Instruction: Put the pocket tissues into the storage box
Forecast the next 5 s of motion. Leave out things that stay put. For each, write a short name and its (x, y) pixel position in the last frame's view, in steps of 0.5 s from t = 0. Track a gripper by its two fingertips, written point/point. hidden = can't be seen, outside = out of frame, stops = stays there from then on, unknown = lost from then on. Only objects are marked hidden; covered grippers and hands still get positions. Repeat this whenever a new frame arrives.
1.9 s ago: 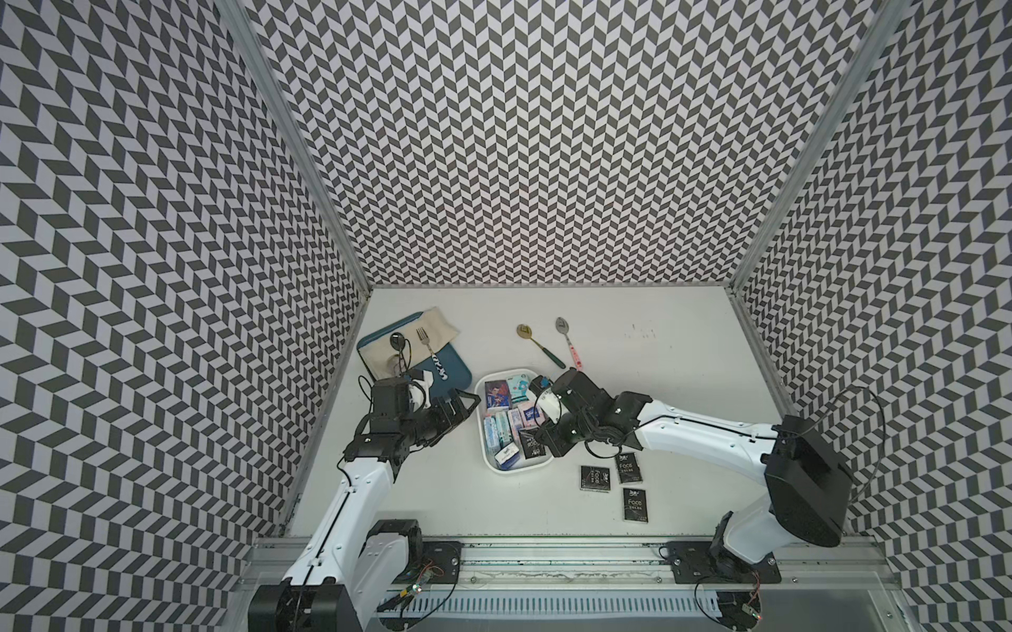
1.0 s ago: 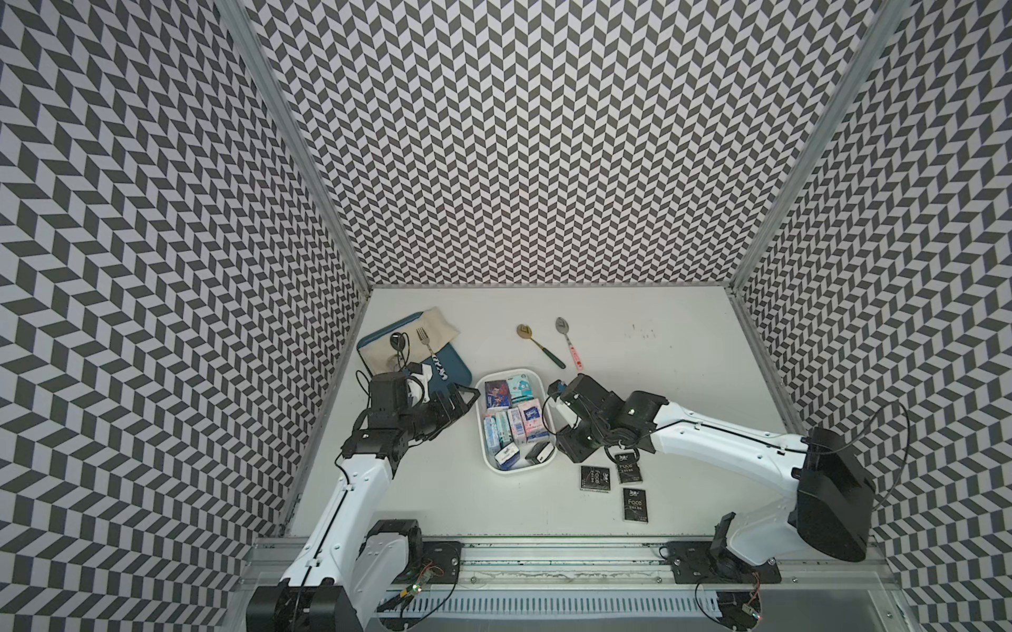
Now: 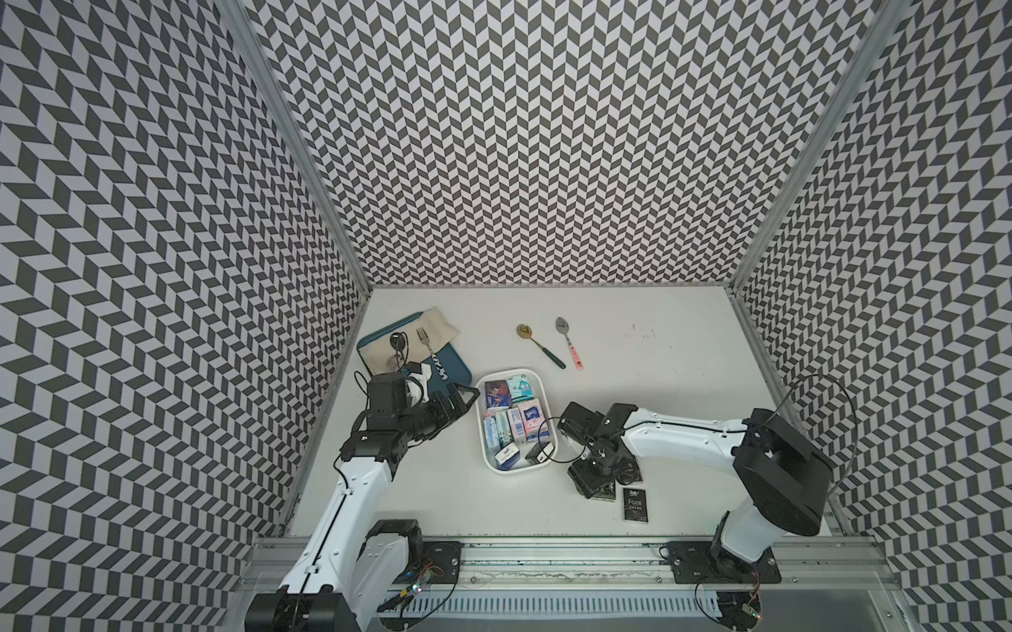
black pocket tissue pack: (598, 485) (598, 490) (597, 488) (566, 457) (539, 435) (530, 444) stops
robot's right gripper: (580, 492)/(603, 476) (582, 506)/(614, 490) (591, 494)/(606, 485) (552, 451)/(566, 444) (526, 430)/(540, 426) (516, 435)/(535, 431) (518, 432)/(533, 428) (530, 448)/(535, 447) (530, 436)/(547, 431) (599, 446)/(634, 444) (621, 459)/(650, 459)

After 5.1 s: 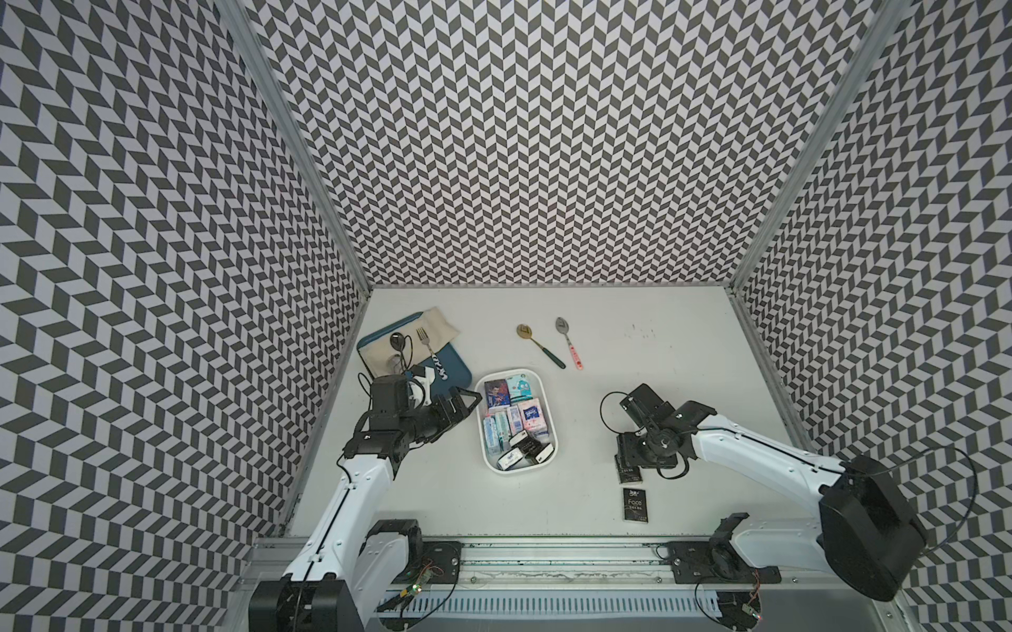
black pocket tissue pack: (628, 468) (625, 463) (621, 447) (554, 410) (501, 397) (486, 398) stops
robot's left gripper: (456, 415)/(480, 397) (456, 416)/(480, 398) (457, 416)/(480, 397) (457, 420)/(479, 399) (438, 416)/(456, 389) (435, 407)/(452, 381) (436, 407)/(453, 381) (444, 404)/(463, 380) (455, 402)/(479, 383) stops
robot's right gripper: (620, 459)/(647, 459) (616, 466)/(635, 467) (613, 443)/(619, 443) (540, 394)/(546, 394) (486, 394)/(491, 393) (478, 394)/(485, 394) (471, 397)/(489, 396) (498, 395)/(526, 391) (591, 465)/(626, 462) (615, 496)/(650, 496) (621, 500)/(641, 500)

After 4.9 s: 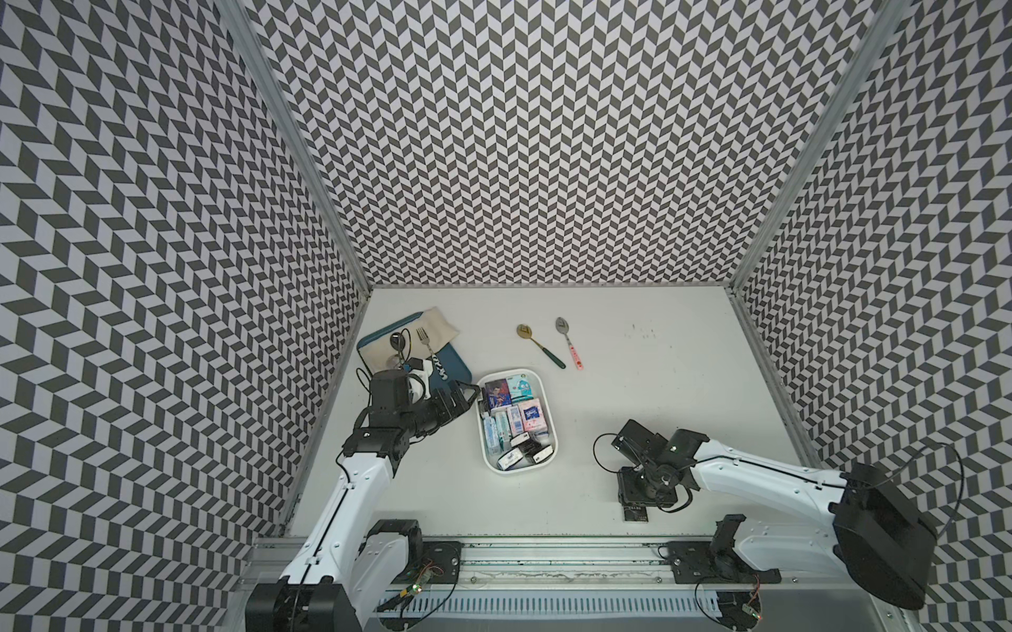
black pocket tissue pack: (634, 504) (609, 469) (557, 444) (532, 452) (518, 451) (521, 454) stops
robot's left gripper: (454, 407)/(479, 389) (453, 407)/(479, 389) (455, 408)/(480, 390) (454, 407)/(479, 388) (451, 407)/(476, 388) (449, 407)/(474, 388) (448, 407)/(473, 387) (448, 408)/(472, 388) (446, 406)/(471, 386) (424, 392)/(454, 373) (403, 375)/(441, 368)
robot's right gripper: (620, 500)/(644, 501) (598, 461)/(616, 461) (546, 436)/(561, 432) (518, 448)/(532, 440) (502, 442)/(517, 434) (502, 444)/(525, 432) (527, 456)/(538, 448) (529, 472)/(537, 466) (523, 464)/(532, 458) (578, 397)/(610, 387) (687, 363)/(726, 370)

